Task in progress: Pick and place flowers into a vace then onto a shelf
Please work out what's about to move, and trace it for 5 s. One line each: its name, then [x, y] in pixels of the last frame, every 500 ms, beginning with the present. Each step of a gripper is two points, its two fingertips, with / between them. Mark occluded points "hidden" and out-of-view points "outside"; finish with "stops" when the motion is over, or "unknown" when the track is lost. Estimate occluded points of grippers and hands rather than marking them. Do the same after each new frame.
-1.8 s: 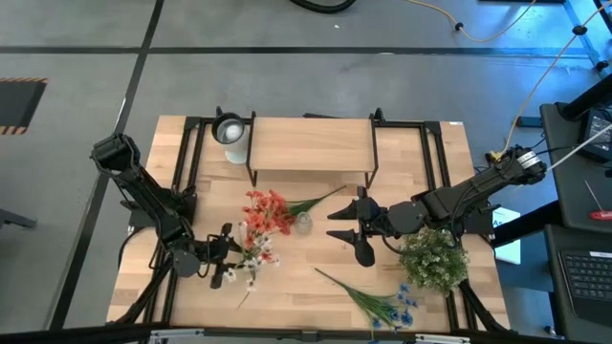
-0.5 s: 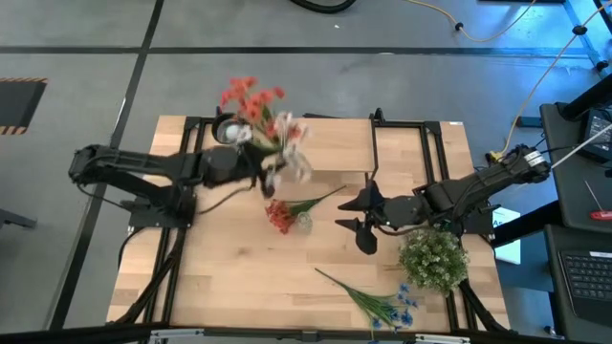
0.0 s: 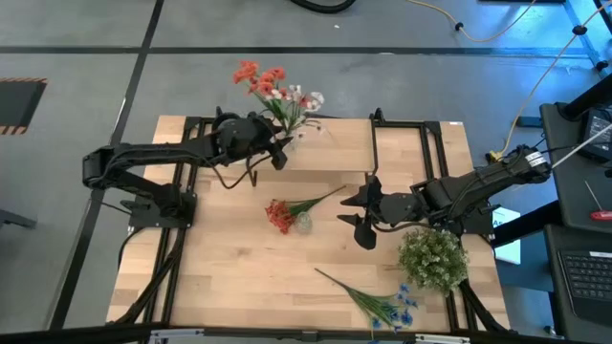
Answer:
red flower bunch: [293, 210] [293, 210] [293, 210] [293, 210] [293, 210] [293, 210] [293, 211] [293, 211] [292, 206] [295, 203] [291, 176]
robot's left gripper: [286, 129]/[292, 136] [289, 128]/[295, 137] [284, 127]/[293, 138] [274, 138]/[281, 149] [265, 193]/[265, 206] [246, 233]/[248, 242] [245, 241]/[248, 248] stops
robot's right gripper: [338, 217]/[341, 204] [338, 217]/[341, 204] [338, 219]/[341, 207] [338, 220]/[341, 207] [339, 228]/[340, 215] [328, 216]/[328, 204] [317, 210]/[317, 198] [315, 207]/[314, 196] [316, 208]/[315, 204] [322, 210]/[322, 210] [305, 187]/[305, 187]

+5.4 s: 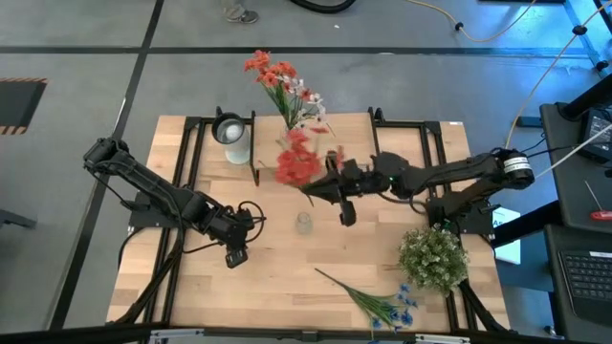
red flower bunch: [301, 163] [318, 168] [308, 177] [297, 186] [289, 194] stops
robot's left gripper: [245, 242]/[247, 248] [246, 241]/[247, 247] [246, 241]/[247, 247] [246, 241]/[247, 247] [246, 241]/[247, 247] [246, 241]/[247, 247] [246, 241]/[247, 247] [245, 242]/[247, 247] [245, 242]/[247, 247] [290, 261]/[288, 268] [324, 275]/[321, 283]
robot's right gripper: [305, 190]/[305, 190] [313, 194]/[313, 194] [303, 202]/[303, 202] [295, 209]/[295, 208] [294, 213]/[294, 212] [294, 217]/[294, 213] [295, 222]/[294, 212] [296, 223]/[294, 207] [314, 221]/[313, 206] [341, 218]/[341, 203] [357, 225]/[358, 212]

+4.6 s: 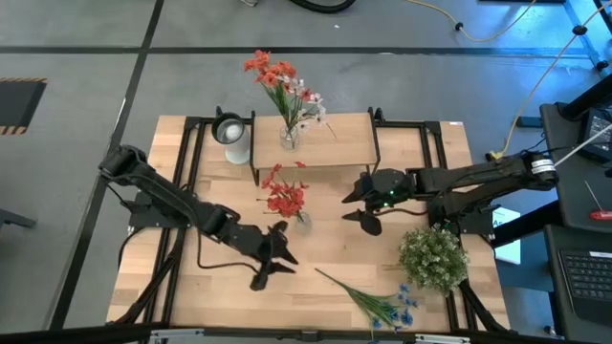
blue flower bunch: [379, 305] [379, 305] [379, 305] [379, 305] [379, 305] [379, 305] [387, 297] [399, 284] [397, 252] [313, 226] [295, 204]
robot's left gripper: [297, 265]/[295, 272] [331, 275]/[327, 284] [355, 282]/[349, 298] [355, 280]/[349, 294] [362, 285]/[355, 298] [354, 289]/[348, 302] [350, 289]/[349, 291] [355, 279]/[355, 279] [354, 239]/[354, 239] [308, 216]/[308, 216] [305, 221]/[305, 221]
robot's right gripper: [342, 218]/[342, 204] [364, 227]/[367, 214] [381, 238]/[384, 227] [382, 241]/[385, 230] [381, 240]/[385, 229] [381, 240]/[385, 229] [381, 240]/[385, 229] [381, 240]/[384, 229] [376, 235]/[380, 223] [361, 230]/[362, 215] [347, 226]/[344, 205]

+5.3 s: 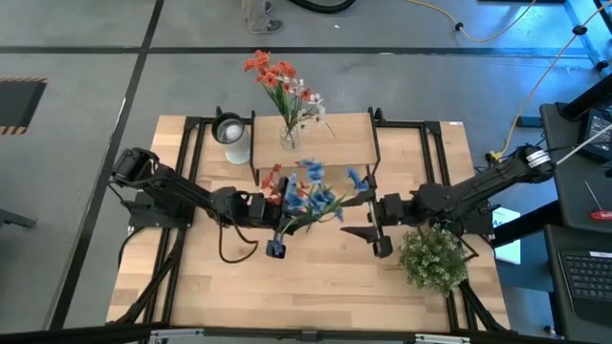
red flower bunch: [286, 196] [286, 196] [286, 196] [286, 196] [286, 196] [287, 195] [289, 194] [291, 192] [297, 190] [303, 189] [309, 189]
blue flower bunch: [312, 202] [324, 203] [330, 201] [333, 200] [334, 201] [325, 201] [310, 201] [295, 201] [294, 202] stops
robot's left gripper: [314, 219]/[314, 219] [319, 221]/[319, 221] [321, 219]/[321, 219] [321, 219]/[321, 219] [321, 220]/[320, 229] [296, 238]/[294, 251] [270, 235]/[270, 243] stops
robot's right gripper: [342, 228]/[338, 206] [327, 219]/[325, 198] [313, 231]/[311, 209] [316, 227]/[314, 214] [315, 221]/[315, 220] [314, 212]/[314, 212] [298, 205]/[298, 205] [293, 210]/[293, 210] [294, 211]/[294, 211] [297, 212]/[297, 211] [298, 217]/[299, 209]

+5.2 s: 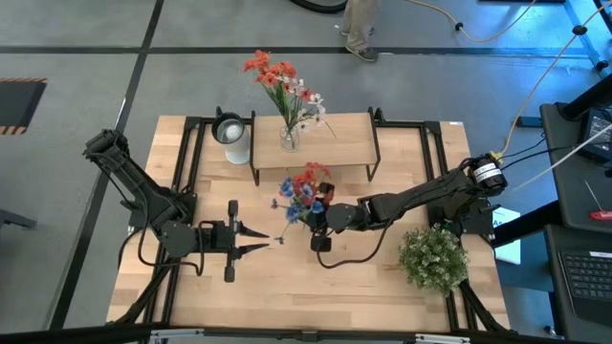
red flower bunch: [311, 188] [314, 186] [312, 188] [310, 188] [310, 188] [310, 188] [310, 188] [316, 179] [347, 137] [369, 101] [370, 94]
blue flower bunch: [299, 205] [303, 206] [300, 216] [301, 217] [301, 217] [301, 217] [301, 217] [309, 208] [342, 168] [347, 116] [346, 106]
clear glass vase: [303, 223] [303, 223] [303, 223] [303, 223] [303, 223] [303, 223] [303, 222] [310, 215] [336, 182] [343, 146] [343, 139]
robot's right gripper: [298, 218]/[299, 209] [305, 220]/[306, 212] [304, 228]/[306, 213] [312, 233]/[314, 216] [317, 227]/[321, 211] [310, 227]/[315, 211] [305, 224]/[310, 210] [306, 225]/[308, 216] [331, 175]/[335, 166] [342, 133]/[347, 125] [338, 131]/[343, 124]

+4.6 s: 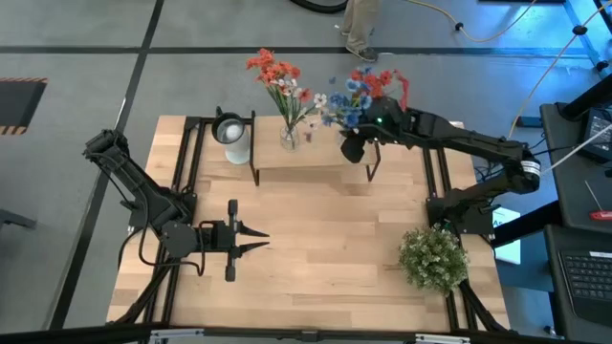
robot's left gripper: [270, 237]/[269, 242] [270, 237]/[269, 242] [270, 237]/[270, 242] [270, 237]/[270, 242] [270, 237]/[270, 242] [270, 237]/[270, 242] [269, 235]/[270, 240] [265, 224]/[265, 229] [263, 189]/[263, 192] [241, 178]/[241, 181] [235, 175]/[236, 178]
robot's right gripper: [341, 132]/[346, 125] [338, 130]/[343, 123] [336, 130]/[341, 124] [336, 134]/[344, 123] [337, 138]/[344, 128] [337, 139]/[342, 131] [342, 138]/[347, 130] [370, 148]/[375, 139] [372, 186]/[373, 176] [386, 197]/[383, 187] [393, 198]/[389, 188]

